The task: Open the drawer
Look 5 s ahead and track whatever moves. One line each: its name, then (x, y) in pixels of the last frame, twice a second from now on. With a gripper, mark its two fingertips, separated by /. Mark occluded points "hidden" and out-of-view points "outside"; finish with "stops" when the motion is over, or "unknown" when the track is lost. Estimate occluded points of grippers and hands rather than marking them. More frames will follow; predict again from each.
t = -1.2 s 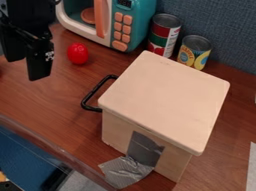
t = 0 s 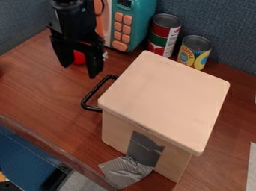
wooden drawer with red front and black handle: (153, 110) (153, 110) (153, 110) (151, 110) (149, 108) (144, 106) (132, 101) (120, 96) (111, 92) (107, 90) (107, 90)
black robot gripper: (67, 67)/(92, 78) (73, 78)/(98, 88) (74, 89)/(99, 98) (76, 94)/(96, 102) (79, 97)/(90, 102) (79, 98)/(84, 100) (67, 91)/(72, 94) (56, 85)/(60, 87) (47, 80)/(52, 82) (45, 77)/(49, 79) (44, 77)/(48, 79)

